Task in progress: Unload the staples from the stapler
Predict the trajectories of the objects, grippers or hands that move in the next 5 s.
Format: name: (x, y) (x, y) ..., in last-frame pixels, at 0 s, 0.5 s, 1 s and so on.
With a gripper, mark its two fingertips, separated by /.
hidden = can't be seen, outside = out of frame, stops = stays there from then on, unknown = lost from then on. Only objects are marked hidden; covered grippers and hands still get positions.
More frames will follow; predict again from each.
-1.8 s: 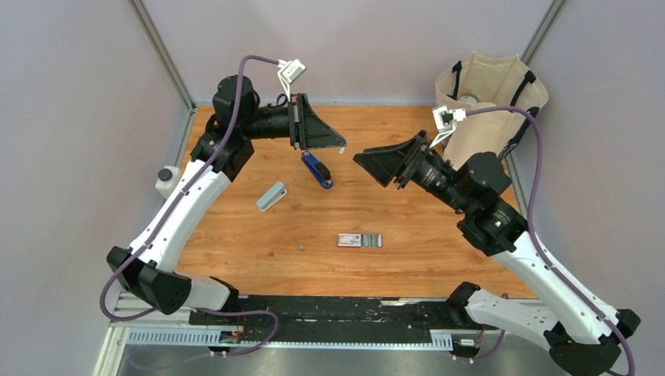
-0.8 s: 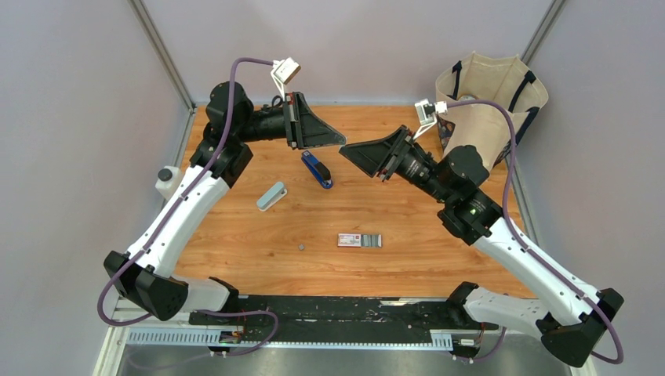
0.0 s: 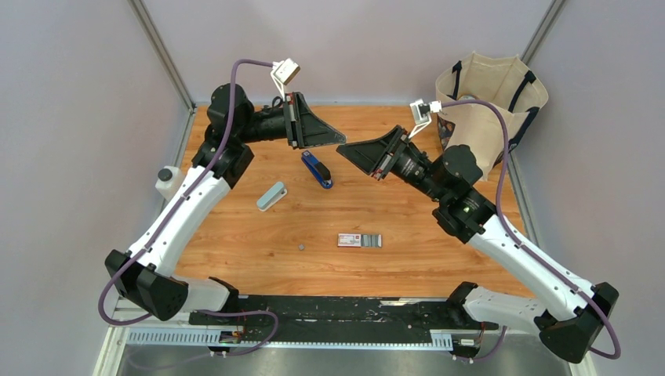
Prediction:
silver staple strip: (341, 145) hidden hidden (379, 244) hidden hidden hidden hidden hidden hidden (376, 241)
robot's left gripper: (345, 136)/(345, 136) (342, 141)/(345, 142) (297, 153)/(314, 164) (278, 191)/(294, 205) (277, 201)/(291, 215) stops
robot's right gripper: (338, 147)/(339, 147) (344, 154)/(346, 154) (364, 206)/(366, 206) (376, 238)/(379, 237) (373, 246)/(376, 246) (371, 246)/(374, 245) (369, 245)/(372, 244) (369, 245)/(372, 244) (368, 244)/(372, 243) (367, 244)/(374, 243) (368, 236)/(374, 235)

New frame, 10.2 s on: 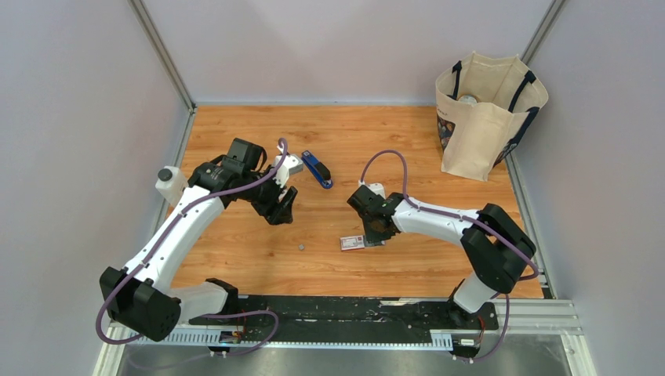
robot's left gripper: (280, 206)/(292, 220) (279, 208)/(292, 222) (280, 208)/(292, 222) (279, 207)/(291, 222) (279, 207)/(291, 222) (282, 207)/(293, 222) (304, 215)/(312, 233) (319, 222)/(325, 240) (326, 225)/(330, 242) (330, 231)/(333, 249) (332, 229)/(335, 247)
robot's right gripper: (374, 240)/(377, 239) (370, 239)/(378, 237) (370, 231)/(371, 231) (372, 237)/(372, 237) (373, 240)/(373, 240) (369, 233)/(371, 233) (390, 233)/(397, 233) (383, 235)/(390, 237) stops

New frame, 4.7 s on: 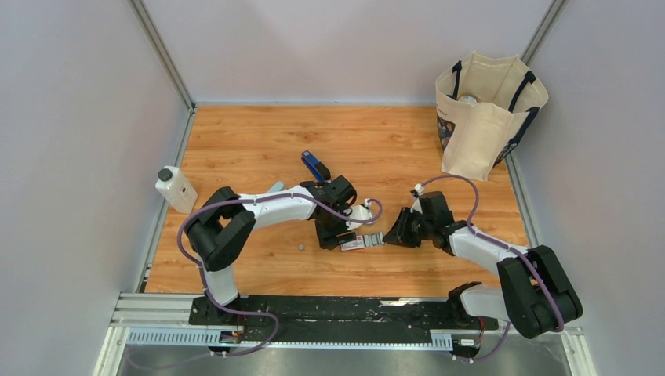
silver staple strip: (378, 240) (378, 240) (378, 240) (378, 240) (377, 241) (374, 241) (368, 242) (365, 243) hidden hidden hidden
red and white staple box with sliding tray: (363, 241) (363, 241) (363, 241) (363, 241) (361, 242) (359, 243) (356, 244) (352, 244) stops
robot's right gripper: (383, 239)/(386, 240) (384, 237)/(386, 238) (383, 236)/(384, 237) (382, 236)/(383, 237) (383, 238)/(384, 239) (378, 241)/(379, 241) (371, 243)/(372, 243) (366, 244)/(367, 245) (361, 245)/(363, 245) stops

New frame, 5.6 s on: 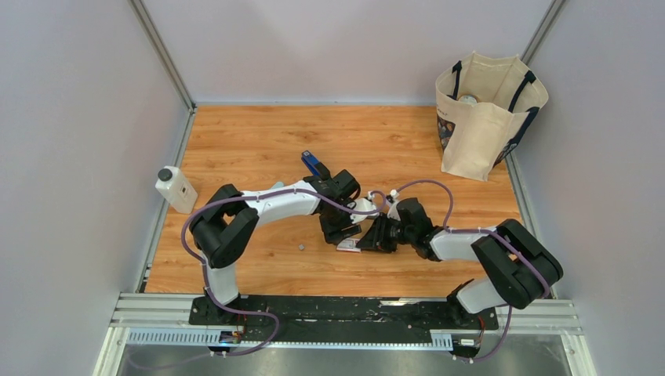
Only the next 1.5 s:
robot's left gripper: (334, 228)/(338, 244) (333, 225)/(339, 243) (308, 194)/(319, 214) (260, 192)/(277, 206)
robot's right gripper: (356, 245)/(360, 247) (359, 243)/(365, 245) (364, 232)/(387, 236) (363, 212)/(389, 214)

